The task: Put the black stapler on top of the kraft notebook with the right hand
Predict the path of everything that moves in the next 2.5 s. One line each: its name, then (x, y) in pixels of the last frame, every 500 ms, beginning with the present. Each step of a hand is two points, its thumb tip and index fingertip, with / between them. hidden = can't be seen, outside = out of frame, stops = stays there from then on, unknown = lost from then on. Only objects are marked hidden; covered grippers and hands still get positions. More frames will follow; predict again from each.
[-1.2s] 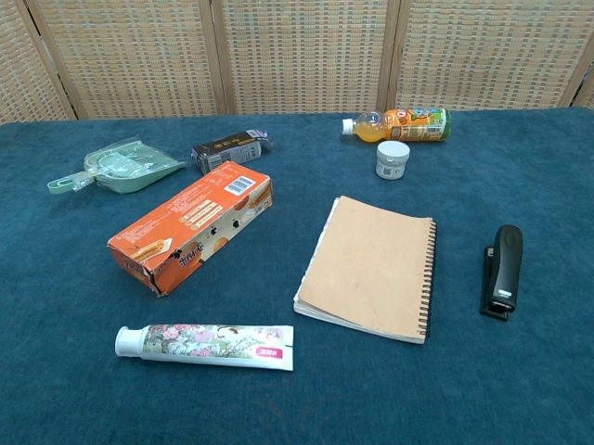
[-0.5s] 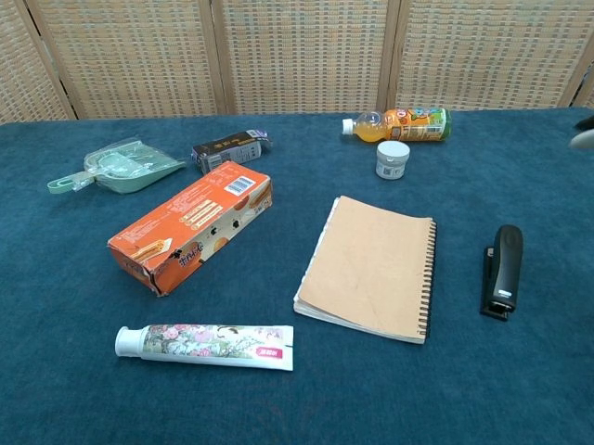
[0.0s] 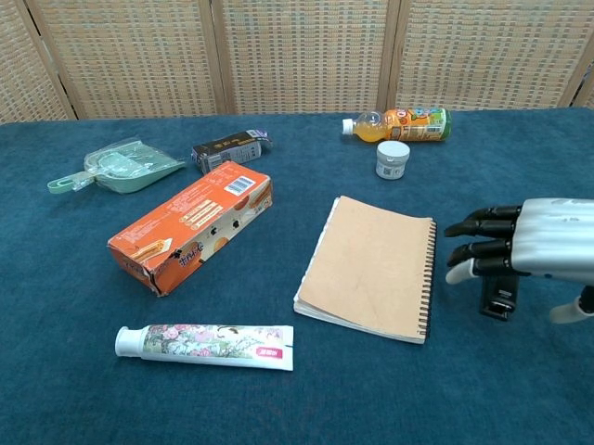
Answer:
black stapler: (503, 273) (509, 266) (463, 223) (400, 211) (378, 233) (377, 241)
five-fingered robot hand: (551, 317)/(447, 279) (526, 307)/(482, 291) (469, 261)/(441, 250) (405, 247)/(379, 240) (405, 251)/(330, 237) (520, 211)/(420, 148)

